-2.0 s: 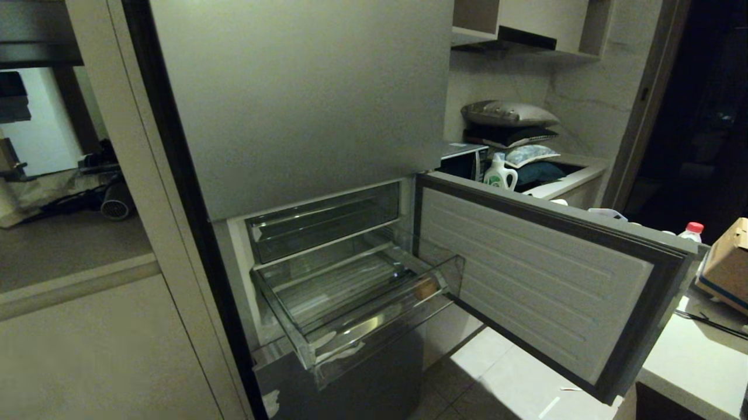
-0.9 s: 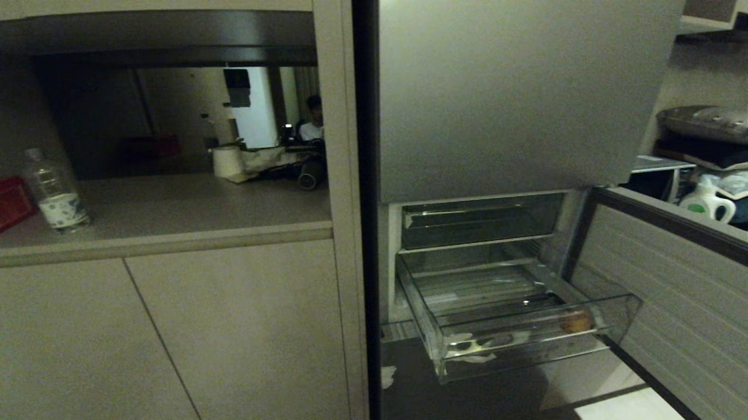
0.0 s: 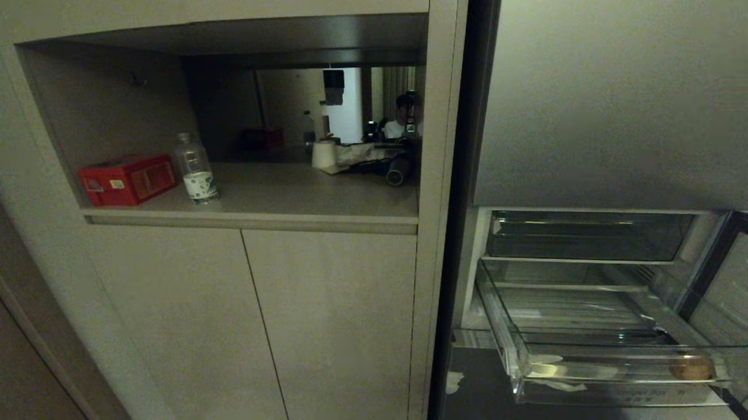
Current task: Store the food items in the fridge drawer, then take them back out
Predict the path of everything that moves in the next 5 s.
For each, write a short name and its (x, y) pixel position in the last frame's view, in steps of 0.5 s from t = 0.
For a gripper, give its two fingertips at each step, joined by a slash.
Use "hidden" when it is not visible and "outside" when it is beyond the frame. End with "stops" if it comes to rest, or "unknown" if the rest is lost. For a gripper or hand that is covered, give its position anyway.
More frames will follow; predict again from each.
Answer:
robot's right gripper: outside (687, 255)/(688, 255) (664, 279)/(665, 279) (672, 292)/(673, 292) (669, 311)/(683, 309) (658, 326)/(696, 320) (653, 339)/(700, 331) (649, 350)/(700, 342) (648, 356)/(700, 348) (647, 361)/(700, 354) (650, 362)/(698, 356)

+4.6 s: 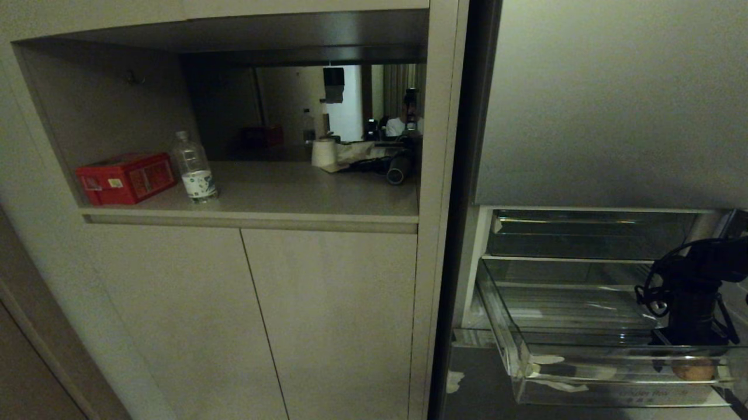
yellow-brown onion: (693, 369) (690, 369) (689, 363) (674, 340) (681, 319) (724, 308) hidden hidden hidden hidden hidden
clear plastic fridge drawer: (601, 336) (601, 336) (601, 336) (601, 336) (601, 336) (601, 336) (577, 329) (526, 316) (426, 303) (333, 311) (246, 329)
gray fridge door with white lining: (723, 297) (723, 297) (723, 297) (723, 297) (723, 297) (723, 297) (710, 300) (684, 301) (627, 295) (524, 277) (424, 261)
robot's right gripper: (647, 362)/(700, 355) (654, 361)/(695, 356) (661, 361)/(697, 356) (635, 333)/(669, 330) (643, 306)/(680, 305) (684, 296)/(728, 296) outside outside outside outside outside

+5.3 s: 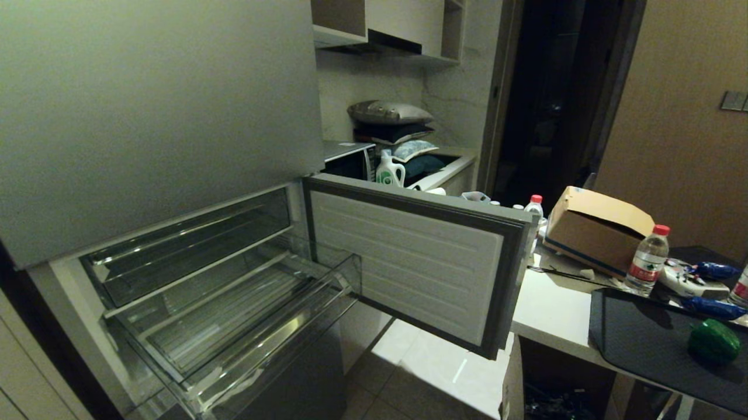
clear plastic fridge drawer: (237, 333) (237, 333) (237, 333) (237, 333) (237, 333) (235, 333) (303, 315) (398, 317) (495, 327) (593, 338) (623, 349)
gray fridge door with white lining: (416, 260) (416, 260) (416, 260) (416, 260) (416, 260) (414, 260) (489, 271) (569, 281) (643, 291) (717, 300) (732, 333)
robot's right gripper: outside outside outside outside outside outside outside outside outside outside (715, 355)/(716, 355)

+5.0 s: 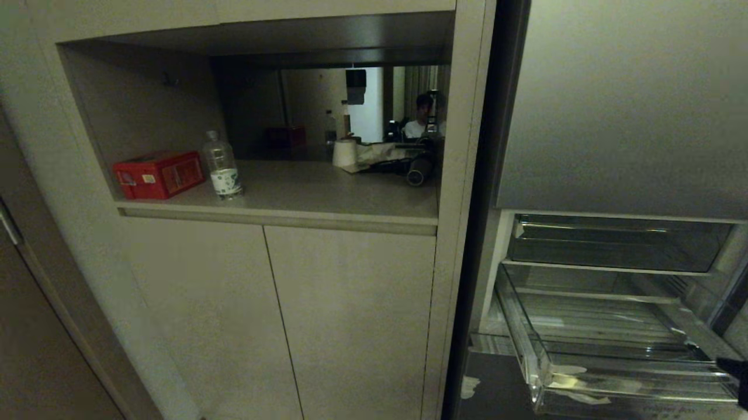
clear plastic fridge drawer: (623, 349) (623, 349) (623, 348) (613, 329) (608, 316) (604, 306) (600, 296) (600, 295) (598, 295) (575, 290) (467, 269)
gray fridge door with white lining: (732, 333) (732, 333) (732, 333) (732, 333) (732, 333) (732, 333) (732, 333) (732, 333) (731, 333) (721, 326) (670, 299)
robot's right gripper: (715, 355)/(716, 355) (682, 409)/(683, 410) (625, 380)/(626, 380) (595, 344)/(596, 344) (555, 306)/(556, 306) (540, 301)/(541, 301) (550, 301)/(551, 301) (551, 299)/(551, 300) (584, 301)/(585, 301) (647, 319)/(648, 320) (673, 325)/(674, 326)

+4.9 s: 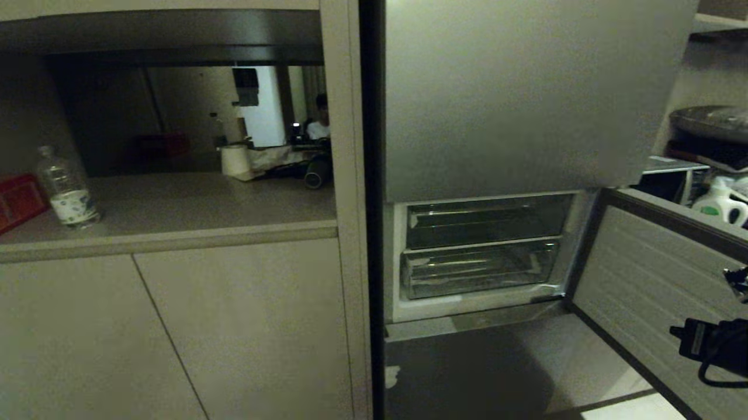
clear plastic fridge drawer: (479, 270) (387, 265) (305, 275) (296, 276) stops
gray fridge door with white lining: (678, 300) (622, 295) (523, 276) (511, 273) (512, 273) (512, 273) (512, 273) (511, 274) (509, 278) (507, 281) (501, 287)
robot's right gripper: (670, 324)/(672, 324) (683, 332)/(685, 333) (683, 351)/(685, 351) outside (714, 285)/(715, 286) (684, 274)/(685, 274) (671, 265)/(672, 265) (653, 262)/(654, 262) (635, 266)/(636, 266) (638, 281)/(638, 281) (609, 296)/(610, 296)

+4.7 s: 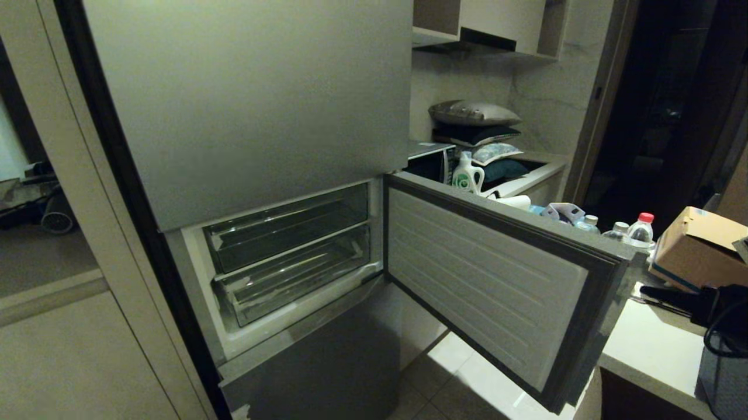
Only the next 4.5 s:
gray fridge door with white lining: (506, 282) (499, 289) (492, 295) (492, 295) (492, 295) (492, 295) (492, 295) (489, 296) (451, 306) (411, 310)
robot's right gripper: (638, 285)/(638, 285) (588, 300)/(588, 300) (601, 305)/(601, 305) (596, 314)/(596, 313) (685, 226)/(686, 226) (660, 244)/(661, 244) (615, 263)/(616, 264) (556, 275)/(556, 275) (495, 278)/(496, 277) (420, 255)/(421, 255)

